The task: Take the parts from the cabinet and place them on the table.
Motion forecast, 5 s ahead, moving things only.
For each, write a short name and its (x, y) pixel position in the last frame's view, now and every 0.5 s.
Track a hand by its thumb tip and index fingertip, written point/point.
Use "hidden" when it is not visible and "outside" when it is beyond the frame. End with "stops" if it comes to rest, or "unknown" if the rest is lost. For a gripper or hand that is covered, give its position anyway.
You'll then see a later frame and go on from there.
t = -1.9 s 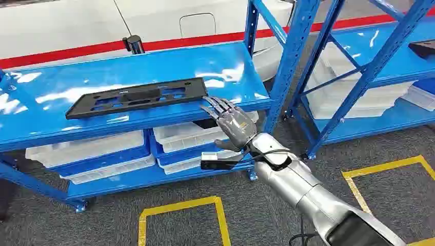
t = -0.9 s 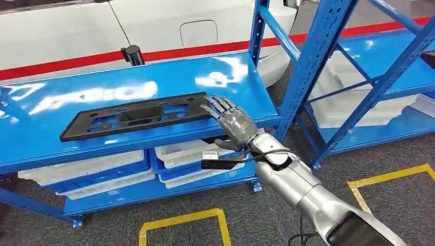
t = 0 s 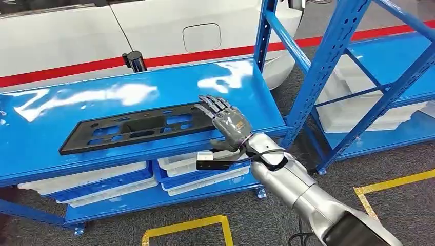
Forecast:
black plastic license plate frame: (141, 127) (145, 135) (136, 143) (141, 144) (141, 144) (139, 143) (139, 140) (136, 137) (130, 136) (127, 140) (126, 147)
right robot hand: (211, 142)/(194, 105) (196, 145)/(181, 109) (180, 152)/(162, 116) (179, 158)/(161, 121) (183, 154)/(165, 117) (188, 145)/(172, 111) (189, 137)/(177, 115) (187, 131)/(177, 117) (184, 127)/(172, 116) (182, 124)/(171, 112) (181, 121)/(170, 107)

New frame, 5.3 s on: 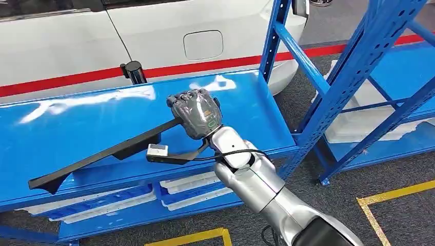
black plastic license plate frame: (127, 148) (126, 147) (127, 147) (128, 149) (128, 148) (129, 148) (128, 147) (127, 145) (126, 144) (126, 147) (130, 157)
right robot hand: (181, 120)/(170, 106) (182, 120)/(171, 106) (184, 122)/(173, 108) (186, 124)/(176, 110) (186, 124)/(176, 110) (187, 124)/(177, 110) (186, 126)/(176, 112) (185, 128)/(174, 115) (184, 131)/(173, 118) (184, 133)/(173, 120) (184, 134)/(174, 121)

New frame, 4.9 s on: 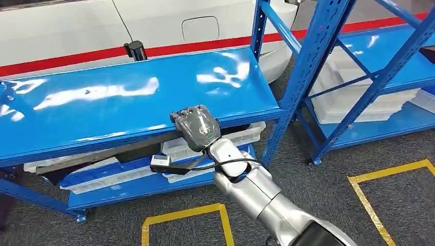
black plastic license plate frame: (127, 151) (141, 183) (140, 183) (140, 184) (142, 183) (145, 177) (147, 177) (149, 177) (153, 179) (158, 180) (166, 180)
right robot hand: (184, 134)/(174, 121) (186, 135)/(176, 122) (185, 135)/(175, 121) (185, 134)/(175, 120) (187, 132)/(176, 118) (189, 128)/(178, 113) (190, 127)/(180, 113) (192, 128)/(182, 113) (195, 130)/(185, 115) (200, 132)/(191, 118) (209, 135)/(201, 121)

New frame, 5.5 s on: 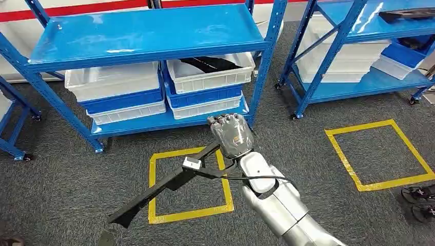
black plastic license plate frame: (173, 179) (178, 183) (184, 182) (186, 181) (187, 181) (188, 180) (188, 178) (187, 175) stops
right robot hand: (218, 139)/(210, 124) (223, 144)/(217, 129) (230, 145)/(224, 130) (233, 144)/(227, 130) (234, 143)/(228, 129) (235, 142)/(230, 128) (236, 140)/(230, 126) (235, 138)/(230, 124) (233, 137)/(227, 123) stops

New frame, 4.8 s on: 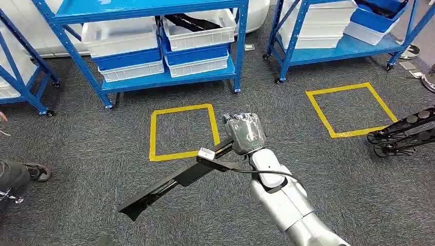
black plastic license plate frame: (184, 174) (184, 174) (182, 173) (181, 173) (181, 173) (181, 171) (177, 171) (173, 170) stops

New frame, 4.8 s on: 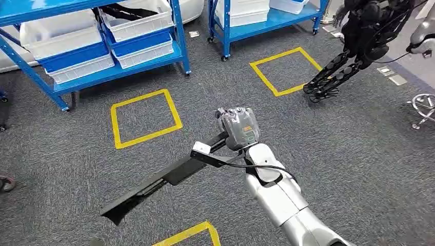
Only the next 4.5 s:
black plastic license plate frame: (171, 173) (173, 172) (173, 172) (173, 171) (172, 168) (175, 168) (174, 167) stops
right robot hand: (225, 131)/(218, 116) (227, 130)/(220, 115) (227, 130)/(220, 115) (227, 128)/(221, 113) (227, 126)/(221, 111) (229, 126)/(223, 111) stops

